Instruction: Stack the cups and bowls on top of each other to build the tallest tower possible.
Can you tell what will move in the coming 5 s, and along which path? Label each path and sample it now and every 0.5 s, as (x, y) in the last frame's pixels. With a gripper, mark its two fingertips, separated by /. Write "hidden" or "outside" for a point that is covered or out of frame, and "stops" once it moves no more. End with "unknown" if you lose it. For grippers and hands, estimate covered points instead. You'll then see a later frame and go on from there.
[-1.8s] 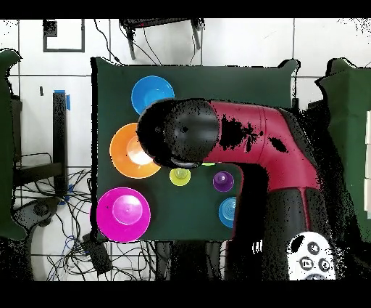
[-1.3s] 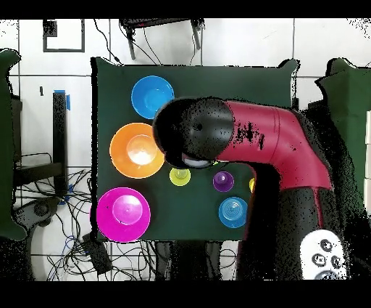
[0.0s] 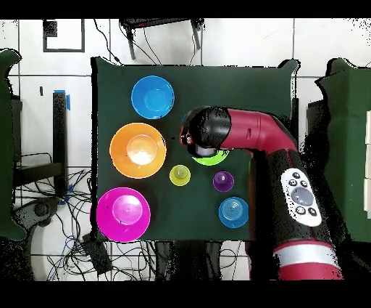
gripper: (200, 139)/(200, 139) (199, 134)/(199, 134) (198, 130)/(198, 130) (192, 131)/(203, 132) (195, 132)/(206, 133) (193, 129)/(204, 130) (187, 129)/(198, 129) (182, 129)/(194, 129) (182, 128)/(193, 129) (182, 127)/(193, 128) (182, 124)/(193, 125)

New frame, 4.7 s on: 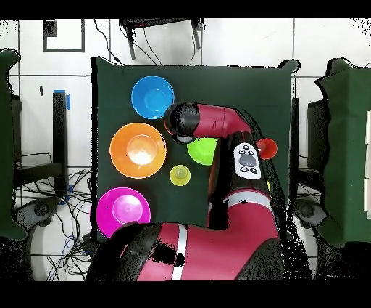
green bowl: (208, 144) (204, 142) (195, 145) (194, 146) stops
gripper: (182, 126)/(193, 127) (183, 122)/(194, 123) (196, 118)/(206, 120) (204, 117)/(215, 120) (204, 115)/(214, 118) (205, 111)/(217, 114) (207, 114)/(219, 117) (213, 128)/(224, 131) (213, 131)/(223, 134) (212, 121)/(222, 123) (204, 109)/(215, 111)

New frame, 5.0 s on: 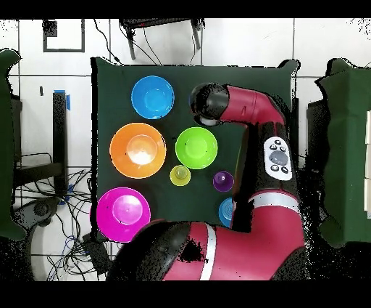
gripper: (203, 107)/(215, 109) (204, 103)/(215, 105) (204, 102)/(216, 104) (204, 103)/(215, 105) (202, 107)/(214, 109) (203, 108)/(214, 109) (204, 106)/(216, 108) (210, 114)/(222, 116) (214, 126)/(225, 128) (214, 134)/(224, 136) (209, 133)/(220, 134)

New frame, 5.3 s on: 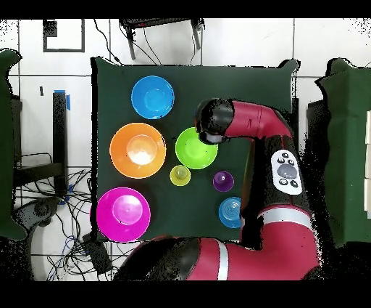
gripper: (209, 128)/(220, 130) (215, 118)/(222, 119) (220, 117)/(220, 117) (220, 118)/(220, 118) (214, 117)/(225, 119) (214, 116)/(226, 118) (212, 110)/(224, 112) (202, 112)/(213, 113) (198, 119)/(209, 119) (209, 116)/(220, 118) (224, 116)/(236, 118)

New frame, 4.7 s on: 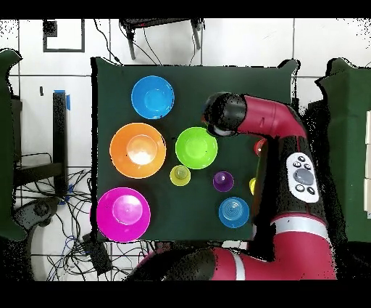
gripper: (217, 115)/(229, 117) (222, 117)/(234, 119) (211, 118)/(223, 119) (209, 116)/(220, 117) (210, 116)/(222, 117) (207, 119)/(218, 120) (206, 119)/(217, 120) (213, 109)/(224, 110) (215, 104)/(227, 105) (213, 105)/(224, 106) (216, 99)/(228, 100)

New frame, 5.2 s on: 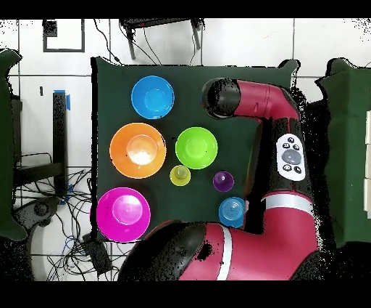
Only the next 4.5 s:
gripper: (219, 94)/(230, 96) (216, 90)/(228, 91) (208, 94)/(219, 95) (204, 110)/(216, 111) (206, 117)/(218, 118) (207, 115)/(219, 116) (211, 114)/(222, 115) (212, 118)/(222, 119) (210, 125)/(221, 126) (208, 127)/(219, 127)

